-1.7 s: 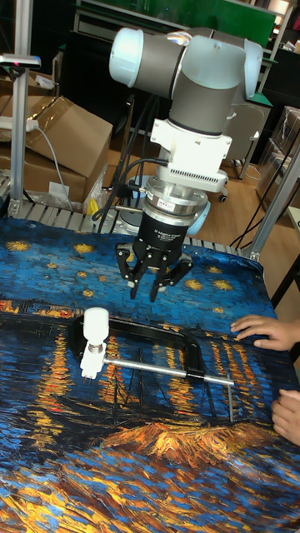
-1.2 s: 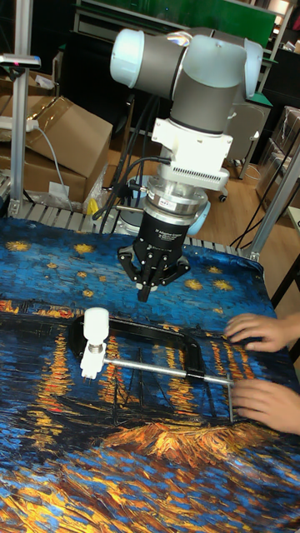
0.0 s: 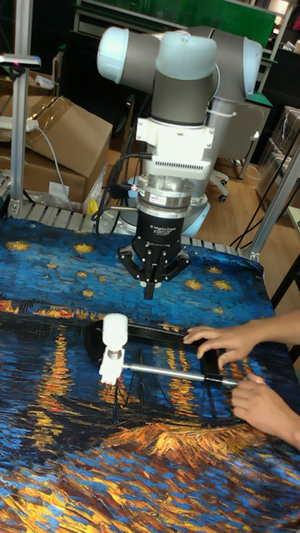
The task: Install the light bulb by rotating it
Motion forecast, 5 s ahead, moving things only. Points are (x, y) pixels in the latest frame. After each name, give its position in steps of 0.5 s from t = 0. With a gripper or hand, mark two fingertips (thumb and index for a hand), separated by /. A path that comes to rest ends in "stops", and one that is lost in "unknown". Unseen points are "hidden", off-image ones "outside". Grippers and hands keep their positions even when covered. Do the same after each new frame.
white light bulb: (115, 335) (124, 337) (131, 339) (133, 340) (134, 341) (134, 342) (135, 342) (135, 342) (135, 343) (135, 346) (136, 350)
white bulb socket: (112, 367) (121, 368) (128, 370) (130, 372) (131, 373) (131, 373) (132, 374) (132, 374) (132, 375) (132, 378) (133, 383)
black C-clamp: (168, 358) (177, 359) (183, 361) (185, 362) (185, 363) (186, 364) (186, 365) (186, 365) (186, 365) (186, 367) (187, 370)
black two-finger gripper: (146, 299)/(150, 299) (148, 300)/(152, 300) (148, 302)/(153, 302) (147, 306)/(151, 306) (148, 307)/(156, 307) (149, 308)/(163, 308) (150, 309)/(170, 308) (153, 313)/(175, 311) (153, 314)/(177, 312) (150, 313)/(175, 312) (147, 312)/(173, 311)
hand on the left: (220, 367)/(199, 357) (228, 368)/(207, 358) (234, 369)/(212, 359) (236, 370)/(214, 360) (237, 371)/(215, 361) (238, 372)/(215, 361) (238, 372)/(216, 362) (238, 372)/(216, 362) (238, 372)/(216, 362) (238, 372)/(216, 363) (238, 371)/(217, 365)
hand on the right: (248, 375)/(238, 385) (249, 376)/(242, 387) (250, 377)/(245, 389) (251, 378)/(247, 390) (252, 379)/(247, 391) (253, 380)/(248, 392) (253, 381)/(248, 393) (253, 381)/(248, 393) (252, 382)/(248, 394) (253, 383)/(249, 395) (254, 385)/(251, 397)

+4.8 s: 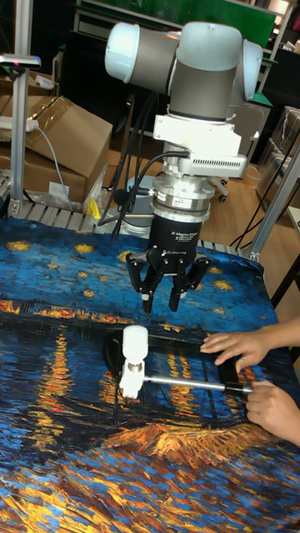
white light bulb: (135, 347) (137, 354) (138, 362) (138, 365) (138, 365) (139, 366) (139, 368) (140, 370) (140, 374) (140, 377) (140, 378)
white bulb socket: (132, 380) (134, 388) (136, 395) (136, 399) (136, 399) (137, 400) (137, 402) (138, 404) (138, 408) (138, 411) (138, 412)
black C-clamp: (187, 368) (188, 373) (189, 378) (189, 380) (189, 381) (190, 382) (190, 382) (190, 384) (191, 386) (191, 388) (191, 389)
black two-finger gripper: (148, 312)/(173, 311) (146, 312)/(173, 311) (145, 312)/(173, 311) (140, 315)/(169, 313) (133, 319)/(162, 318) (132, 331)/(161, 328) (130, 342)/(160, 338) (129, 352)/(159, 347) (128, 357)/(158, 352) (127, 361)/(157, 355) (128, 366)/(157, 360)
hand on the left: (238, 371)/(217, 364) (238, 371)/(219, 366) (238, 371)/(220, 367) (239, 372)/(222, 369) (240, 373)/(225, 370) (240, 372)/(224, 370) (239, 372)/(224, 370) (239, 372)/(224, 370) (239, 374)/(225, 373) (239, 375)/(225, 375) (239, 375)/(225, 375)
hand on the right: (253, 384)/(249, 396) (255, 388)/(253, 399) (257, 391)/(258, 402) (258, 394)/(259, 403) (258, 396)/(259, 405) (259, 396)/(259, 405) (259, 397)/(259, 406) (259, 398)/(260, 407) (260, 400)/(261, 409) (261, 402)/(262, 410) (261, 402)/(262, 411)

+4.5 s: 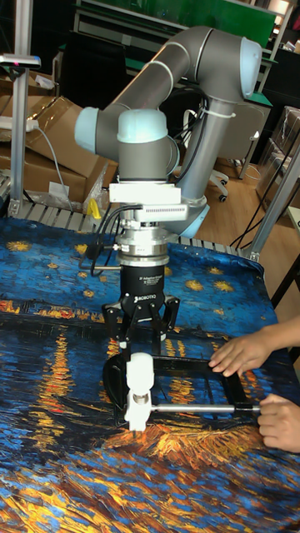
white light bulb: (140, 377) (140, 378) (141, 379) (141, 380) (142, 383) (142, 385) (144, 386) (146, 381) (149, 373) (151, 365) (150, 360)
white bulb socket: (138, 411) (138, 412) (139, 413) (139, 415) (140, 417) (141, 420) (141, 421) (139, 417) (137, 411) (135, 405) (133, 400)
black C-clamp: (191, 388) (191, 389) (191, 390) (191, 391) (192, 393) (192, 395) (192, 395) (191, 393) (190, 390) (188, 387) (187, 383)
black two-finger gripper: (127, 361)/(157, 355) (128, 366)/(157, 360) (128, 371)/(157, 364) (129, 374)/(157, 367) (130, 376)/(157, 369) (130, 377)/(157, 371) (132, 378)/(159, 372) (135, 373)/(162, 369) (138, 365)/(166, 362) (141, 358)/(169, 356) (140, 353)/(168, 352)
hand on the right: (261, 402)/(262, 410) (261, 402)/(262, 411) (261, 403)/(262, 411) (261, 404)/(263, 412) (262, 405)/(263, 414) (262, 406)/(264, 415) (262, 407)/(264, 416) (261, 406)/(263, 415) (259, 405)/(261, 413) (258, 404)/(259, 412) (255, 400)/(257, 408)

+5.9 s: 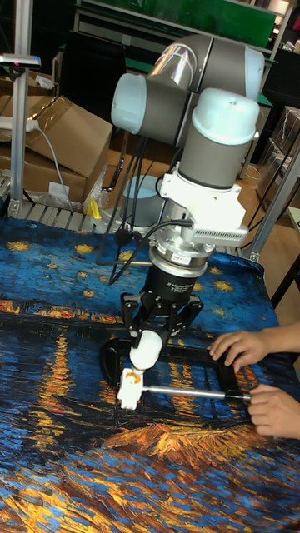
white light bulb: (145, 352) (150, 354) (154, 356) (153, 357) (151, 357) (148, 357) (145, 354) (142, 352) stops
white bulb socket: (131, 389) (131, 389) (130, 388) (131, 388) (131, 388) (131, 387) (131, 384) (130, 381) stops
black two-finger gripper: (135, 347)/(163, 346) (142, 351)/(163, 345) (149, 355)/(163, 344) (151, 357)/(159, 344) (152, 357)/(155, 344) (151, 357)/(152, 343) (148, 355)/(149, 341) (145, 353)/(146, 339) (144, 353)/(145, 340) stops

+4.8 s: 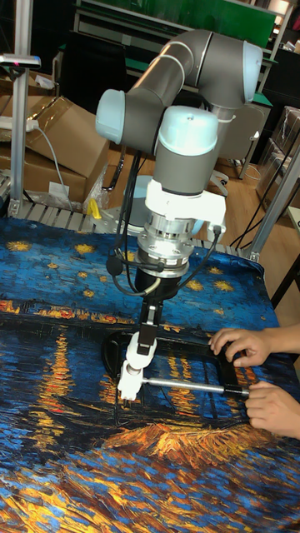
white light bulb: (140, 353) (140, 354) (140, 354) (139, 355) (140, 355) (141, 356) (142, 358) (144, 359) (146, 362) (149, 365) (148, 364)
white bulb socket: (130, 381) (130, 380) (130, 380) (130, 380) (130, 380) (131, 381) (132, 383) (133, 385) (134, 387) (135, 390) (135, 391)
black C-clamp: (184, 370) (184, 370) (184, 370) (184, 370) (185, 370) (185, 370) (186, 372) (187, 373) (187, 374) stops
black two-finger gripper: (142, 355)/(144, 341) (142, 355)/(144, 342) (142, 356)/(144, 342) (141, 356)/(143, 343) (141, 357)/(144, 343) (142, 358)/(145, 344) (142, 359)/(148, 346) (143, 361)/(152, 348) (145, 364)/(155, 351) (147, 368)/(159, 354) (145, 366)/(158, 354)
hand on the left: (235, 364)/(229, 360) (236, 366)/(229, 361) (236, 369)/(230, 361) (237, 371)/(230, 362) (237, 372)/(230, 362) (238, 373)/(230, 363) (239, 374)/(228, 364) stops

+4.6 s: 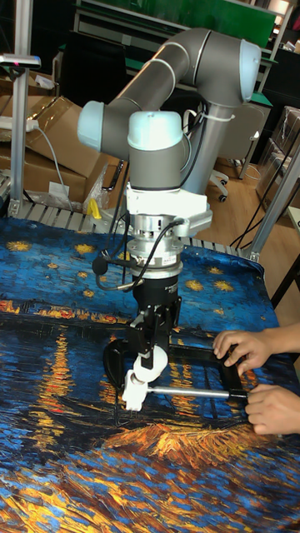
white light bulb: (150, 365) (147, 364) (144, 362) (144, 358) (144, 354) (144, 349) (144, 354) (143, 358) (145, 360) (147, 363) (148, 365)
black two-finger gripper: (147, 368)/(160, 355) (144, 366)/(158, 353) (139, 362)/(156, 351) (138, 357)/(155, 347) (137, 350)/(155, 342) (136, 344)/(156, 337) (135, 348)/(155, 341) (135, 352)/(155, 344) (137, 355)/(157, 347) (140, 359)/(159, 349) (142, 362)/(161, 352)

